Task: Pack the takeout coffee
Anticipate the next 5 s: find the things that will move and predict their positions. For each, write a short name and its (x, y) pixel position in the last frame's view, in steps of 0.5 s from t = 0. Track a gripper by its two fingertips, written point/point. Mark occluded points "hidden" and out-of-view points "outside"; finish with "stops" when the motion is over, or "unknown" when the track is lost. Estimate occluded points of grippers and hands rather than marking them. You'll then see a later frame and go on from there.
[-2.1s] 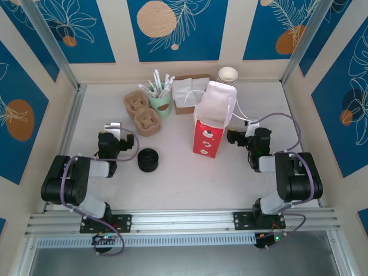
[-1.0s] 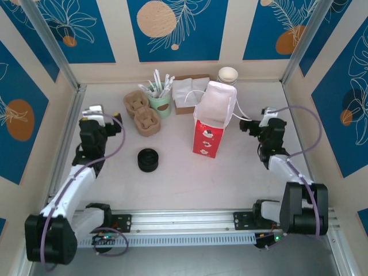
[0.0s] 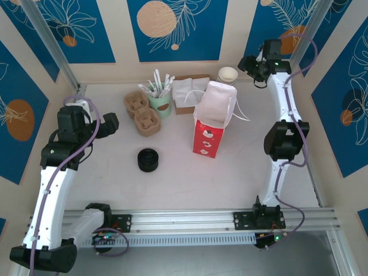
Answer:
green paper cup: (227, 79) (227, 79) (227, 79) (226, 78) (234, 76) (246, 74) (259, 71) (254, 100) (246, 137) (225, 153) (200, 164)
robot's left gripper: (89, 125)/(112, 118) (90, 127)/(113, 120) (90, 128)/(113, 122) (90, 129)/(113, 122) (91, 129)/(114, 122) (90, 126)/(113, 119) (95, 125)/(117, 121) (103, 125)/(123, 122) (109, 130)/(128, 127) (116, 135)/(134, 132) (121, 138)/(138, 134)
robot's right gripper: (241, 66)/(251, 72) (233, 68)/(241, 72) (234, 69)/(241, 72) (235, 73)/(237, 73) (237, 68)/(237, 68) (244, 53)/(244, 53) (272, 56)/(272, 56) (280, 106)/(280, 106) (266, 137)/(266, 137) (234, 152)/(234, 152) (210, 157)/(210, 157)

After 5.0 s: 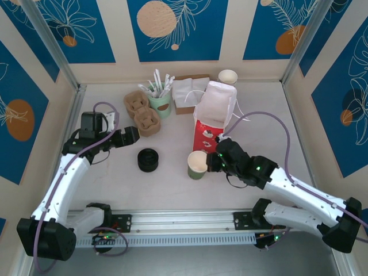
green paper cup: (198, 165) (194, 166) (189, 166) (184, 167) stops
black plastic cup lid: (148, 158) (148, 158) (148, 158) (148, 158) (148, 158) (148, 158) (148, 158) (148, 157) (150, 154) (150, 148) (151, 142)
robot's left gripper: (122, 138)/(138, 134) (122, 141)/(138, 135) (122, 140)/(139, 135) (123, 141)/(139, 135) (128, 148)/(144, 145) (133, 153)/(144, 152) (136, 154)/(143, 154) (138, 154)/(142, 155) (139, 154)/(142, 154) (140, 149)/(142, 149) (140, 140)/(142, 141)
robot's right gripper: (209, 157)/(209, 157) (196, 158)/(197, 158) (195, 159)/(195, 159) (190, 158)/(196, 158) (187, 147)/(196, 147) (192, 144)/(200, 144) (196, 145)/(205, 145) (198, 144)/(206, 145) (200, 145)/(208, 145) (199, 146)/(207, 146) (181, 145)/(189, 145)

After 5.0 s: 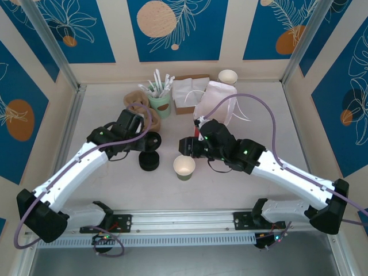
black plastic cup lid: (151, 141) (153, 142) (156, 142) (158, 142) (164, 141) (179, 142) (192, 147) (194, 150) (195, 152) stops
robot's left gripper: (140, 140)/(142, 141) (143, 140)/(145, 141) (146, 141)/(148, 141) (149, 141)/(151, 141) (145, 135)/(155, 138) (152, 133)/(160, 144) (178, 148)/(181, 163) (184, 144)/(186, 159) (185, 147)/(185, 160) (186, 150)/(186, 159) (188, 153)/(188, 160)
robot's right gripper: (180, 145)/(189, 144) (165, 142)/(175, 142) (161, 142)/(172, 142) (163, 142)/(170, 143) (170, 140)/(172, 140) (188, 140)/(190, 140) (199, 146)/(201, 147) (202, 150)/(203, 150) (202, 151)/(203, 152) stops

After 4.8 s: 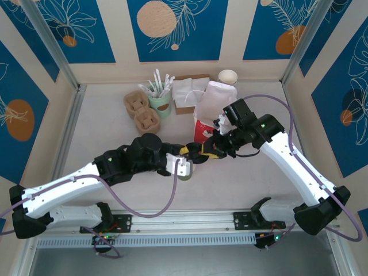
black plastic cup lid: (197, 153) (197, 153) (196, 151) (185, 139) (178, 142) (178, 151) (179, 158) (182, 161) (184, 163) stops
robot's left gripper: (187, 152)/(187, 160) (188, 155)/(187, 158) (188, 153)/(188, 155) (176, 143)/(177, 144) (170, 145)/(170, 145) (169, 150)/(169, 150) (172, 157)/(172, 157) (174, 160)/(174, 160) (175, 161)/(177, 160) (174, 162)/(177, 161) (173, 164)/(176, 164)
robot's right gripper: (203, 153)/(204, 154) (203, 154)/(206, 155) (202, 147)/(210, 152) (213, 144)/(219, 146) (206, 151)/(212, 154) (201, 160)/(206, 163) (198, 164)/(204, 166) (195, 163)/(201, 166) (194, 164)/(200, 167) stops

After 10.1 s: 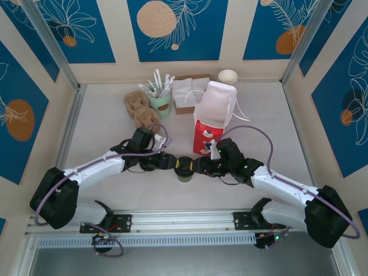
robot's left gripper: (173, 166)/(178, 166) (174, 166)/(179, 166) (171, 166)/(178, 166) (171, 158)/(178, 159) (165, 131)/(174, 133) (148, 97)/(161, 99) (131, 100)/(147, 100) (123, 118)/(134, 113) (130, 120)/(138, 115) (134, 120)/(140, 116) (136, 120)/(140, 118)
robot's right gripper: (192, 167)/(197, 168) (192, 167)/(198, 169) (192, 166)/(199, 169) (190, 162)/(198, 165) (190, 151)/(197, 151) (209, 119)/(216, 119) (213, 113)/(218, 113) (211, 114)/(216, 114) stops

